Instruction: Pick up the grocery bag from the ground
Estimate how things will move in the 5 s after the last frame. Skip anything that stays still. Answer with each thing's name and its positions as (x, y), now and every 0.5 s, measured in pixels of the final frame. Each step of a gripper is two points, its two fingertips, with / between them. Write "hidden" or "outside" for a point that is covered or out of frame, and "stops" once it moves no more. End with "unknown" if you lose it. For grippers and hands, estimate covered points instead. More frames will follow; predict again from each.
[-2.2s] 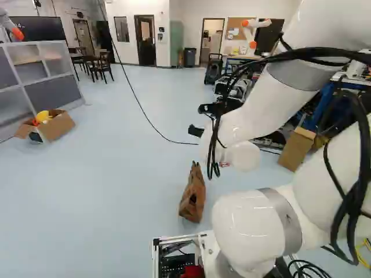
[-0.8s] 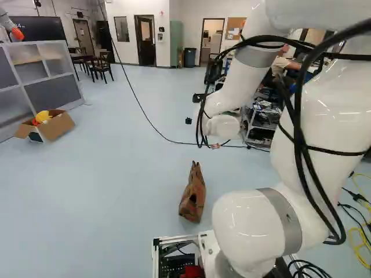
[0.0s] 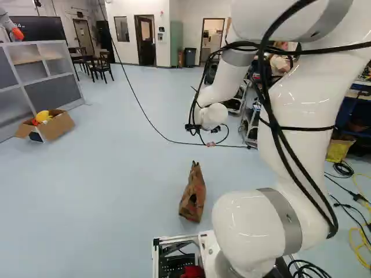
robot's right gripper: (189, 130)/(210, 131) (187, 139)/(207, 142) (186, 151)/(206, 155) (185, 160)/(205, 164) (184, 164)/(204, 168) (183, 168)/(203, 172) (183, 172)/(203, 175) (183, 175)/(202, 178) (182, 177)/(201, 180) stops

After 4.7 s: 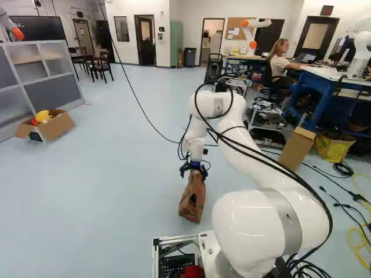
robot's right gripper: (183, 178)/(201, 182) (184, 180)/(201, 184) (184, 183)/(201, 187) (184, 185)/(201, 189) (185, 186)/(200, 189) (191, 189)/(192, 189) (192, 187)/(192, 187) (192, 184)/(193, 184) (193, 182)/(193, 182) stops

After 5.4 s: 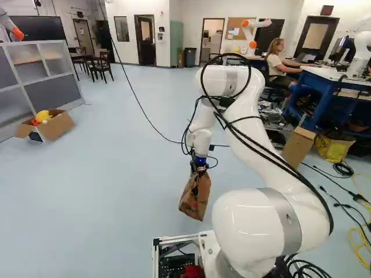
brown paper grocery bag: (195, 193) (196, 194) (197, 194) (198, 193) (198, 189) (199, 185) (199, 180) (199, 177) (200, 174) (201, 167) (202, 157)
robot's right gripper: (196, 181)/(196, 181) (197, 185)/(198, 185) (198, 183)/(199, 183) (198, 180)/(199, 180) (199, 176)/(200, 176) (200, 171)/(200, 172) (200, 167)/(201, 167) (200, 164)/(201, 165) (201, 162)/(202, 163) (202, 158)/(203, 158) (204, 150)/(205, 150)

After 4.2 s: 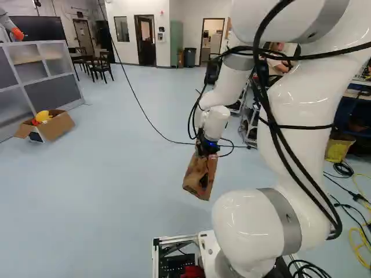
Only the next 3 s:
brown paper grocery bag: (201, 172) (202, 163) (203, 154) (204, 145) (204, 136) (204, 129) (203, 127)
robot's right gripper: (202, 161)/(202, 161) (203, 155)/(204, 155) (204, 146)/(205, 147) (204, 137)/(205, 137) (203, 130)/(204, 130) (202, 126)/(203, 126) (202, 125)/(203, 125)

